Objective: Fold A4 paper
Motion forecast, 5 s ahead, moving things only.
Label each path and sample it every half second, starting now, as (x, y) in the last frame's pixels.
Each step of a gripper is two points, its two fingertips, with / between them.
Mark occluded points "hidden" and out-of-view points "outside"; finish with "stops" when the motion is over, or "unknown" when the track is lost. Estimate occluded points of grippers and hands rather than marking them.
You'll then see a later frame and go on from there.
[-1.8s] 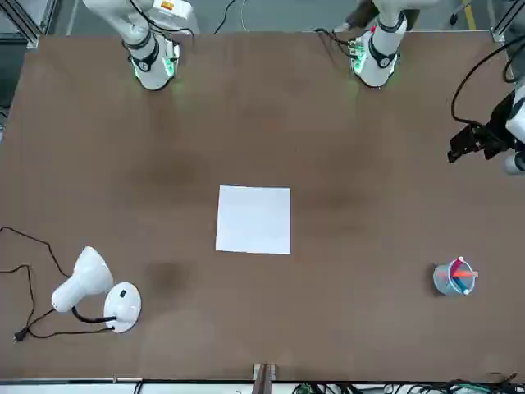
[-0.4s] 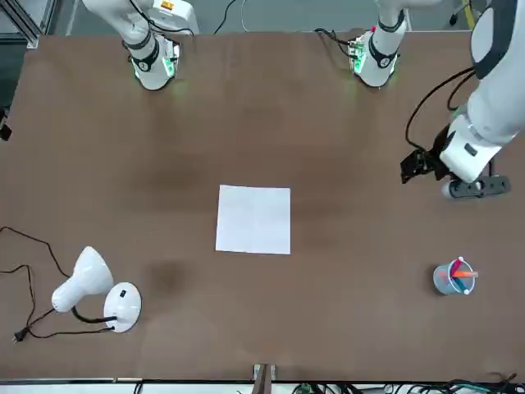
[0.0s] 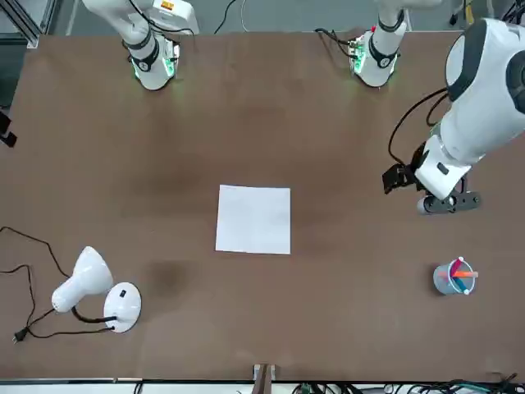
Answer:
left gripper: (12, 147)/(16, 138) (60, 164)/(63, 156) (105, 181)/(107, 172) (135, 189)/(137, 180) (162, 196)/(163, 187) (175, 194)/(176, 185) (190, 197)/(191, 188) (199, 203)/(201, 194) (206, 210)/(208, 200) (210, 216)/(212, 207) (214, 219)/(216, 210)
right gripper: (386, 194)/(384, 185) (366, 207)/(363, 198) (336, 220)/(334, 212) (309, 229)/(307, 220) (284, 237)/(281, 229) (277, 238)/(275, 230) (275, 236)/(273, 229) (274, 234)/(272, 227) stops

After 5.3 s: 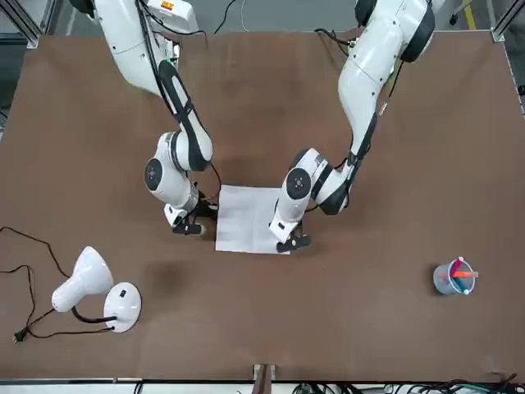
white paper sheet: (253, 219) (254, 219) (255, 218) (255, 218) (255, 218) (256, 218) (258, 217) (261, 216) (265, 216) (266, 216) (269, 216)
left gripper: (217, 218)/(219, 210) (219, 217)/(223, 209) (220, 216)/(224, 208) (221, 216)/(225, 208) (221, 216)/(224, 209) (221, 218)/(223, 209) (226, 217)/(228, 208) (233, 218)/(235, 210) (243, 222)/(244, 216) (244, 221)/(244, 214) (253, 217)/(254, 211)

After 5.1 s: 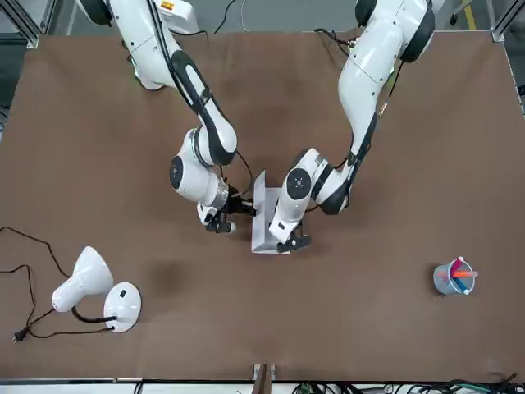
left gripper: (254, 216)/(256, 210) (255, 217)/(256, 211) (256, 216)/(258, 210) (256, 216)/(258, 210) (258, 214)/(259, 204) (259, 215)/(260, 203) (262, 212)/(263, 201) (262, 202)/(264, 191) (263, 193)/(265, 182) (264, 196)/(266, 184) (265, 202)/(267, 190)
right gripper: (272, 231)/(270, 225) (273, 232)/(271, 226) (275, 234)/(272, 227) (280, 236)/(278, 230) (289, 240)/(286, 233) (298, 246)/(296, 239) (322, 261)/(319, 253) (333, 270)/(330, 261) (340, 277)/(337, 268) (354, 280)/(351, 272) (386, 277)/(383, 268)

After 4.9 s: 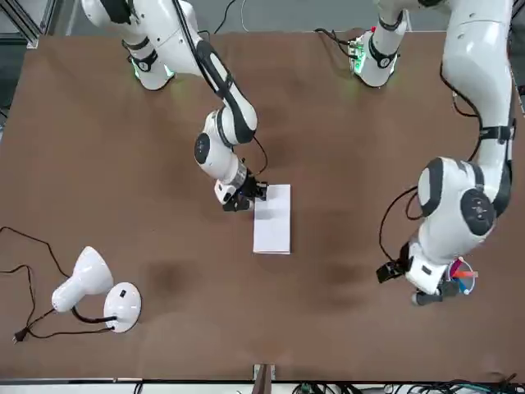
left gripper: (265, 200)/(267, 188) (264, 208)/(266, 196) (264, 216)/(265, 204) (263, 226)/(264, 213) (261, 235)/(262, 222) (261, 241)/(261, 228) (257, 240)/(257, 228) (250, 235)/(250, 224) (210, 204)/(210, 195) (141, 173)/(141, 164) (97, 161)/(98, 152)
right gripper: (380, 282)/(377, 273) (410, 256)/(407, 247) (440, 229)/(437, 221) (453, 205)/(451, 196) (456, 173)/(454, 165) (457, 159)/(454, 150) (457, 162)/(454, 153) (458, 167)/(455, 158) (460, 171)/(457, 162) stops

